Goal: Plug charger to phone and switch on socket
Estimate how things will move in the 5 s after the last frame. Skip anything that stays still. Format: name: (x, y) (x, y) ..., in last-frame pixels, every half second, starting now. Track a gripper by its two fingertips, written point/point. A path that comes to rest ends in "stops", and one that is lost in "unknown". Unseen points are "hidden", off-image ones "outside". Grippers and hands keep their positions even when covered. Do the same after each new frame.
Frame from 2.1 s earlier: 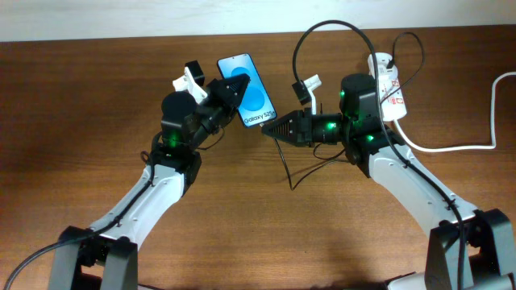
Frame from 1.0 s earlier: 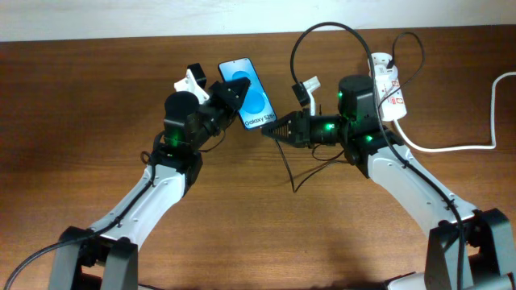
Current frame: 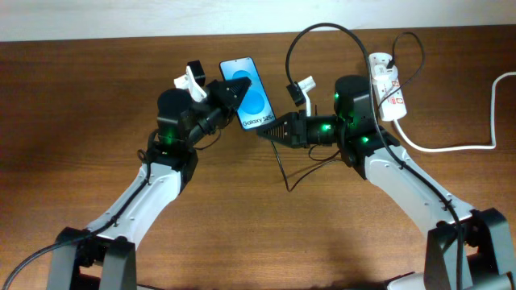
blue Galaxy phone: (248, 93) (250, 101) (253, 111) (209, 100) (165, 106) (154, 113) (157, 115) (159, 119) (162, 125) (163, 128) (172, 127)
black charging cable: (354, 136) (352, 136) (349, 135) (344, 134) (342, 134) (342, 134) (342, 135) (346, 136) (353, 138) (360, 146) (355, 159)
robot's left gripper: (251, 82)/(252, 82) (249, 88)/(249, 88) (256, 99)/(256, 99) (197, 77)/(197, 77) (149, 96)/(149, 95) (157, 100)/(157, 100) (159, 102)/(159, 101) (167, 110)/(167, 109) (169, 113)/(169, 112) (170, 115)/(170, 115) (173, 115)/(173, 114)
robot's right gripper: (259, 130)/(259, 131) (258, 138)/(259, 139) (258, 128)/(264, 131) (260, 138)/(271, 142) (247, 130)/(270, 131) (231, 115)/(245, 128) (233, 122)/(237, 128) (236, 133)/(236, 133) (254, 145)/(255, 145) (263, 182)/(264, 182) (250, 208)/(251, 208)

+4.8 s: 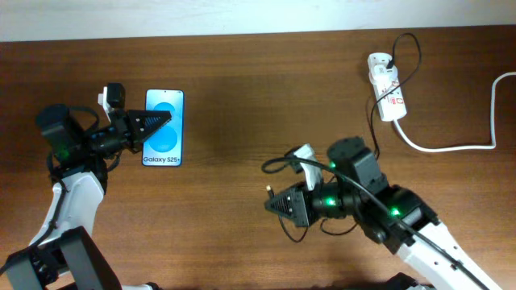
blue Galaxy phone: (163, 128) (178, 124) (180, 118) (199, 110) (201, 96) (198, 90) (201, 91) stops
black charging cable: (367, 153) (344, 164) (334, 166) (330, 159) (330, 151) (331, 149) stops
robot's left gripper: (170, 115)/(170, 115) (185, 112)/(185, 112) (182, 106)/(182, 106) (196, 98)/(196, 98) (204, 80)/(204, 79) (202, 76)/(202, 75) (205, 76)/(205, 76) (206, 77)/(206, 76) (208, 80)/(208, 79) stops
robot's right gripper: (268, 206)/(268, 206) (227, 223)/(227, 222) (219, 221)/(219, 220) (211, 203)/(211, 203) (199, 171)/(199, 171) (208, 162)/(208, 162) (203, 154)/(203, 154) stops

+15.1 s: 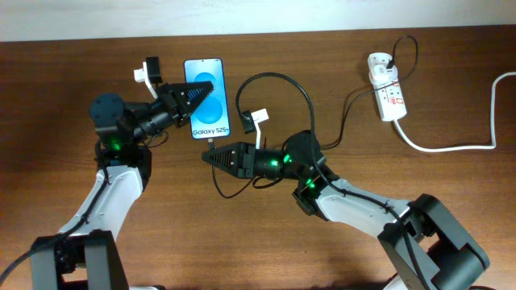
blue Galaxy phone: (207, 98) (206, 97) (206, 97) (205, 96) (203, 92) (205, 97) (207, 98) (207, 98) (210, 101) (206, 103) (175, 102)
black charging cable: (331, 147) (331, 147) (331, 147) (331, 147) (331, 147) (331, 147) (331, 147) (331, 147) (333, 146) (337, 146) (348, 154)
robot's left gripper: (212, 85)/(212, 85) (212, 85)/(212, 85) (210, 83)/(210, 82) (209, 83)/(209, 82) (205, 77)/(205, 77) (209, 84)/(209, 84) (210, 85)/(210, 85) (212, 85)/(212, 85) (212, 86)/(212, 85) (217, 89)/(217, 88) (173, 87)/(173, 87)
robot's right gripper: (205, 155)/(205, 155) (206, 155)/(206, 155) (206, 150)/(206, 150) (207, 148)/(208, 148) (207, 156)/(207, 156) (207, 155)/(208, 155) (207, 153)/(208, 153) (207, 153)/(208, 153) (208, 154)/(208, 154) (217, 161)/(217, 161) (254, 183)/(265, 182)

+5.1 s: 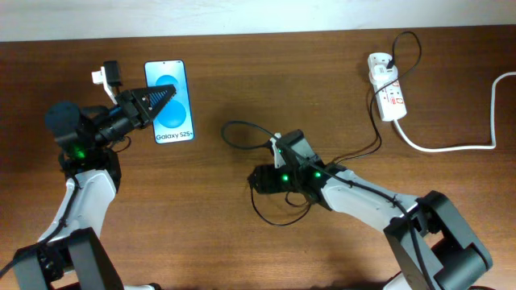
blue Galaxy phone: (169, 101) (173, 111) (174, 112) (175, 114) (177, 113) (182, 103) (187, 102) (185, 110) (154, 113) (103, 125) (64, 140)
black charging cable: (351, 155) (351, 155) (351, 155) (351, 155) (349, 154) (338, 147) (332, 143) stops
robot's left gripper: (174, 88)/(174, 88) (178, 98)/(178, 98) (179, 100)/(179, 100) (179, 101)/(179, 100) (180, 102)/(180, 102) (180, 82)/(180, 81) (192, 96)/(192, 95) (194, 98)/(194, 98) (162, 99)/(162, 98) (102, 113)/(102, 112) (59, 131)/(59, 131)
robot's right gripper: (251, 179)/(270, 177) (255, 182)/(272, 183) (247, 191)/(256, 195) (248, 192)/(252, 194) (238, 193)/(238, 193) (197, 184)/(197, 184) (236, 185)/(237, 185) (230, 183)/(257, 169) (228, 168)/(261, 168) (240, 134)/(270, 109) (206, 161)/(219, 129)

